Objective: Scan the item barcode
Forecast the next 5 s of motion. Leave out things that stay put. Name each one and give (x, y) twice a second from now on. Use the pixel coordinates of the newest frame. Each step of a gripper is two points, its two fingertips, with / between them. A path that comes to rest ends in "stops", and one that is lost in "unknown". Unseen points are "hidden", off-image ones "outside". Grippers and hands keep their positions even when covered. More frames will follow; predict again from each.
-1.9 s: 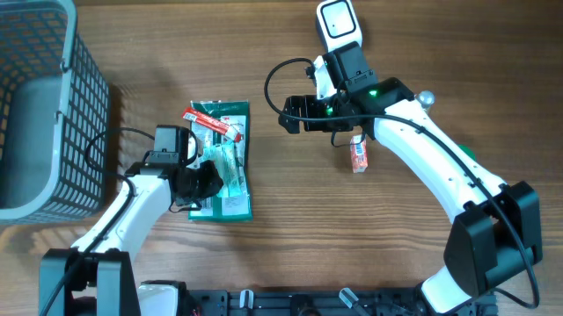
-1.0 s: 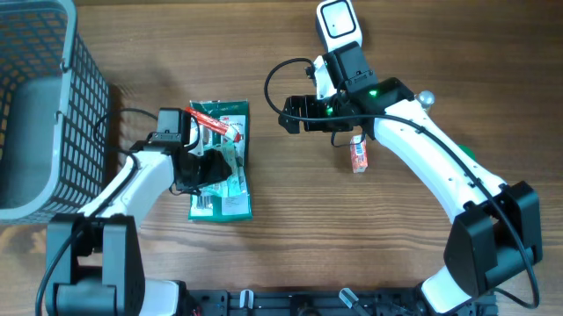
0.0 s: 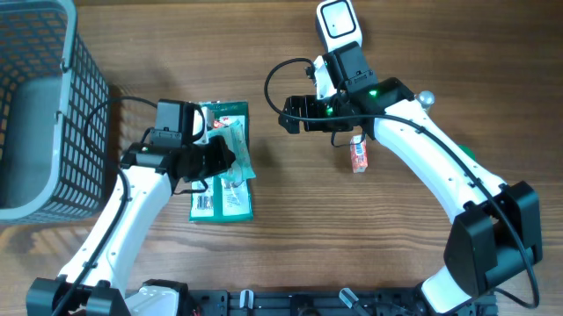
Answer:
small teal packet: (232, 153) (246, 151) (280, 153) stops
small red and white packet: (358, 154) (358, 154) (358, 154) (358, 154) (358, 154) (353, 154) (341, 156) (333, 156) (328, 156) stops
robot's left gripper: (229, 159)/(231, 158) (249, 152)/(251, 152) (270, 158)/(289, 155) (196, 146)/(229, 134) (179, 149)/(219, 134) stops
robot's right gripper: (281, 121)/(317, 120) (320, 112)/(352, 124) (330, 120)/(364, 129) (355, 137)/(389, 143) (348, 145)/(374, 147) (352, 156)/(366, 157) (335, 158)/(342, 158) (337, 154)/(356, 155) (320, 155)/(338, 155) (333, 150)/(347, 151) (335, 157)/(343, 159)

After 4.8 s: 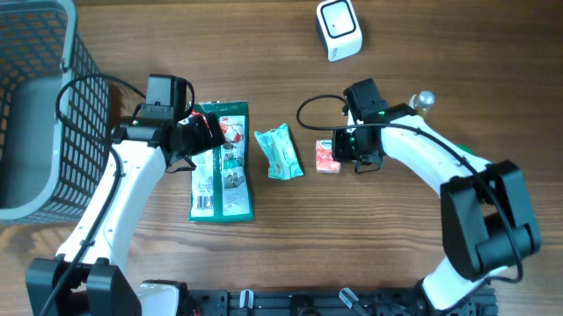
small red and white packet: (328, 156) (328, 156) (317, 155) (299, 152) (286, 148) (297, 135) (304, 131) (330, 109) (350, 90) hidden hidden
robot's right gripper: (334, 155)/(346, 157) (334, 157)/(341, 158) (345, 139)/(346, 139) (349, 110)/(350, 110) (296, 140)/(296, 139) (315, 123)/(315, 123) (315, 131)/(315, 131) (344, 135)/(345, 135) (381, 54)/(381, 54) (350, 13)/(351, 13) (347, 14)/(347, 14)

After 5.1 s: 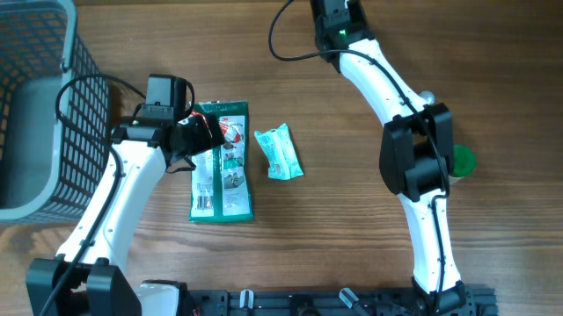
small red and white packet: hidden (366, 95) (356, 165) (359, 169) (367, 167) (370, 167) (370, 167) (370, 167) (387, 165) stops
robot's left gripper: (178, 149)/(218, 134) (178, 149)/(218, 134) (178, 149)/(218, 134) (178, 149)/(218, 134) (178, 149)/(218, 134) (178, 149)/(218, 134) (178, 149)/(218, 134) (178, 149)/(218, 134) (178, 149)/(218, 134) (178, 149)/(218, 134) (236, 144)/(237, 144)
robot's right gripper: (348, 13)/(348, 12) (371, 87)/(372, 87) (361, 156)/(362, 156) (367, 163)/(367, 163) (373, 162)/(373, 162) (363, 157)/(394, 156) (317, 151)/(358, 151) (340, 167)/(353, 167) (351, 157)/(362, 158) (287, 151)/(302, 150) (305, 146)/(325, 147)

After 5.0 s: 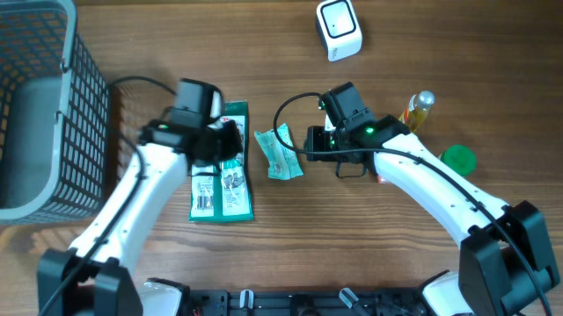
small teal packet: (280, 153) (281, 153) (295, 142) (294, 141) (292, 143) (296, 159) (301, 169) (304, 173) stops
robot's left gripper: (236, 144)/(237, 144) (252, 175)/(264, 172) (278, 159)/(290, 158) (269, 128)/(283, 125) (281, 133)/(293, 132) (290, 161)/(297, 160) (267, 166)/(280, 165) (268, 171)/(268, 171) (294, 180)/(294, 180) (286, 196)/(286, 196) (272, 169)/(272, 169)
robot's right gripper: (305, 146)/(325, 147) (309, 147)/(329, 148) (311, 146)/(330, 147) (323, 138)/(343, 141) (327, 128)/(345, 133) (328, 138)/(347, 143) (328, 138)/(348, 144) (312, 154)/(312, 154) (309, 157)/(309, 158) (308, 158)/(308, 158) (302, 159)/(313, 161)

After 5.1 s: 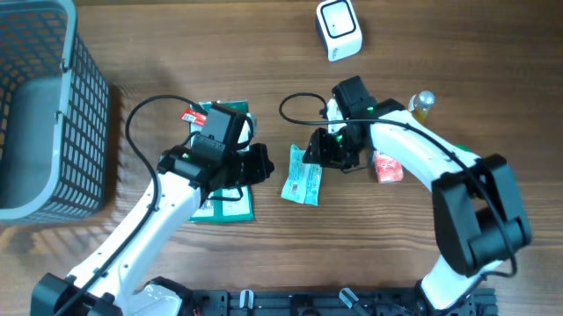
small teal packet: (303, 175) (303, 175) (303, 175) (303, 175) (303, 175) (303, 176) (304, 176) (305, 176) (308, 175) (313, 175) (314, 174)
robot's left gripper: (271, 167)/(271, 167) (283, 170)/(283, 170) (284, 171)/(284, 171) (286, 168)/(286, 168) (284, 162)/(284, 162) (286, 172)/(289, 171) (294, 171)/(294, 171) (281, 163)/(281, 163) (294, 173)/(294, 173) (301, 176)/(301, 176) (284, 167)/(284, 167)
robot's right gripper: (305, 161)/(320, 164) (320, 168)/(340, 172) (317, 169)/(336, 174) (321, 171)/(333, 174) (318, 173)/(335, 177) (317, 171)/(334, 174) (316, 170)/(335, 175) (317, 164)/(336, 169) (318, 164)/(335, 169) (315, 169)/(327, 175) (321, 173)/(321, 173)

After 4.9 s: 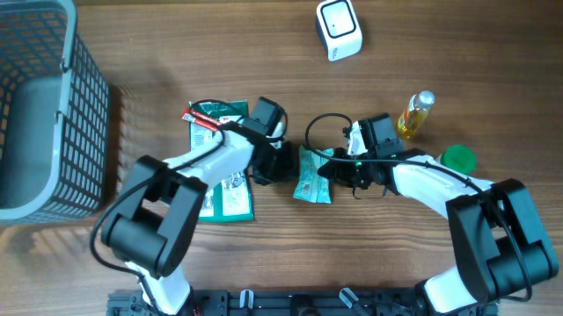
small teal packet: (314, 175) (313, 172) (314, 176) (314, 176) hidden hidden hidden hidden (334, 5) (333, 9) (329, 16)
robot's left gripper: (297, 175)/(297, 175) (198, 139)/(233, 120) stops
robot's right gripper: (321, 173)/(322, 174) (321, 168)/(322, 168) (322, 172)/(322, 172) (322, 173)/(323, 173) (326, 183)/(327, 183) (363, 72)/(365, 72) outside outside (329, 1)/(330, 0) (324, 14)/(325, 13) (326, 20)/(328, 19)

